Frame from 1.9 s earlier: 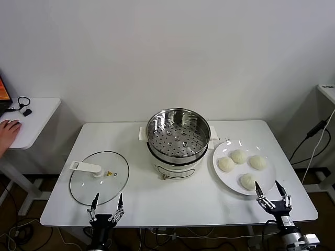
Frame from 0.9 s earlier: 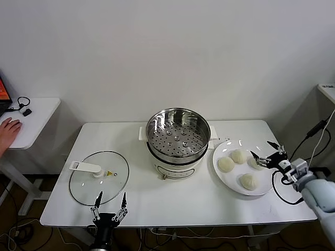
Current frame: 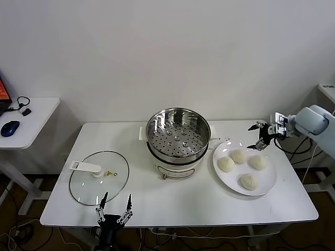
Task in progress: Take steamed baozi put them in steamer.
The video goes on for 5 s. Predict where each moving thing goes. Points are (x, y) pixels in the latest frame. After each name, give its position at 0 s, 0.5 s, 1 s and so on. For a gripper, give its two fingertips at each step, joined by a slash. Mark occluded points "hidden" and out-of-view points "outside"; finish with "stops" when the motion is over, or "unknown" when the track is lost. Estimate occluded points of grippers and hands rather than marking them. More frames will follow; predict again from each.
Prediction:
white baozi: (239, 156) (239, 156) (239, 156) (239, 156) (238, 156) (239, 154) (236, 143) (217, 121) (198, 105) (180, 115) (178, 118)
robot's right gripper: (250, 132)/(250, 149) (249, 138)/(253, 155) (241, 142)/(245, 157) (237, 146)/(242, 161) (237, 148)/(241, 163) (238, 149)/(241, 160) (240, 132)/(245, 143) (221, 101)/(231, 113) (186, 97)/(200, 106) (173, 112)/(186, 118) (171, 119)/(183, 125)

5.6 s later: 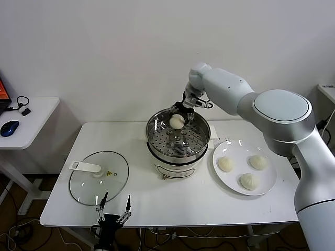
white baozi: (226, 164) (226, 164) (226, 164) (226, 164) (226, 164) (226, 164) (226, 164) (225, 164) (224, 164) (228, 158) (233, 151)
robot's left gripper: (108, 192)/(129, 195) (107, 192)/(129, 195) (108, 194)/(130, 197) (110, 194)/(131, 197) (111, 194)/(132, 197) (110, 197)/(131, 200) (108, 199)/(129, 203) (106, 200)/(127, 203) (106, 200)/(128, 203) (106, 200)/(127, 203) (109, 200)/(130, 204)
robot's right gripper: (169, 116)/(184, 124) (170, 111)/(185, 120) (186, 101)/(202, 112) (212, 113)/(229, 127) (232, 128)/(239, 145) (233, 144)/(237, 161) (228, 149)/(232, 165) (225, 153)/(228, 169) (224, 154)/(227, 169) (225, 155)/(228, 167) (232, 144)/(236, 156)

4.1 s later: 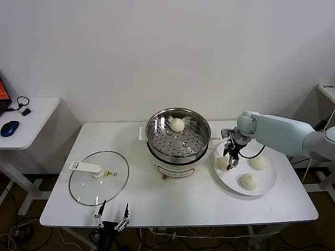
white baozi: (224, 164) (229, 156) (233, 149) (214, 132) (194, 131) (173, 133) (160, 136) stops
robot's right gripper: (224, 155)/(227, 168) (226, 154)/(229, 166) (231, 140)/(235, 152) (212, 122)/(216, 135) (181, 118)/(184, 131) (161, 126)/(164, 138) (158, 124)/(160, 140) (171, 117)/(174, 133) (211, 119)/(218, 136) (241, 140)/(249, 158) (251, 158)/(259, 177)

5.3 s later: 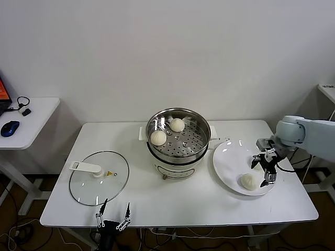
white baozi: (249, 181) (249, 181) (249, 181) (248, 180) (247, 175) (245, 162) (238, 147) (214, 130) (190, 135) (180, 143) (179, 147)
robot's right gripper: (252, 167)/(260, 185) (249, 169)/(257, 186) (248, 171)/(255, 188) (247, 171)/(253, 186) (247, 170)/(252, 184) (248, 165)/(255, 179) (237, 136)/(246, 149) (209, 119)/(222, 130) (183, 128)/(197, 135) (173, 138)/(187, 143) (170, 143)/(185, 148)

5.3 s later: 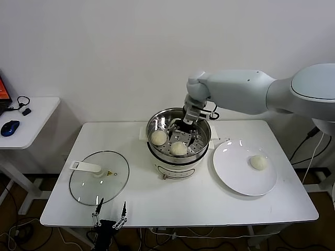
white baozi: (258, 162) (258, 162) (258, 162) (258, 162) (258, 162) (258, 162) (258, 162) (258, 162) (258, 161) (258, 152) (249, 131)
robot's right gripper: (169, 138)/(188, 145) (193, 121)/(211, 131) (236, 121)/(250, 135) (254, 137)/(266, 153) (254, 148)/(265, 164) (257, 153)/(267, 168) (258, 153)/(267, 168) (257, 153)/(266, 168) (257, 155)/(264, 167) (258, 149)/(265, 160) (252, 125)/(258, 137)

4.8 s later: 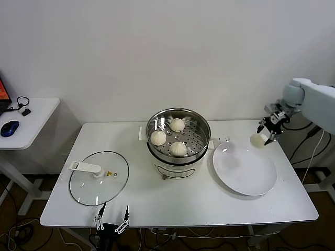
white baozi: (259, 140) (234, 122) (213, 119) (201, 128) (192, 135) (193, 135) stops
robot's left gripper: (106, 201)/(127, 205) (108, 201)/(129, 206) (104, 200)/(126, 204) (102, 201)/(124, 204) (102, 202)/(124, 205) (103, 202)/(124, 205) (104, 200)/(125, 204) (103, 199)/(125, 202) (101, 197)/(123, 199) stops
robot's right gripper: (258, 135)/(266, 146) (236, 111)/(242, 125) (209, 107)/(213, 121) (191, 115)/(195, 129) (190, 127)/(194, 140) (193, 120)/(196, 137) (199, 103)/(199, 121) (210, 89)/(199, 106) (208, 89)/(190, 102) (247, 135)/(227, 139) (266, 179)/(244, 180)

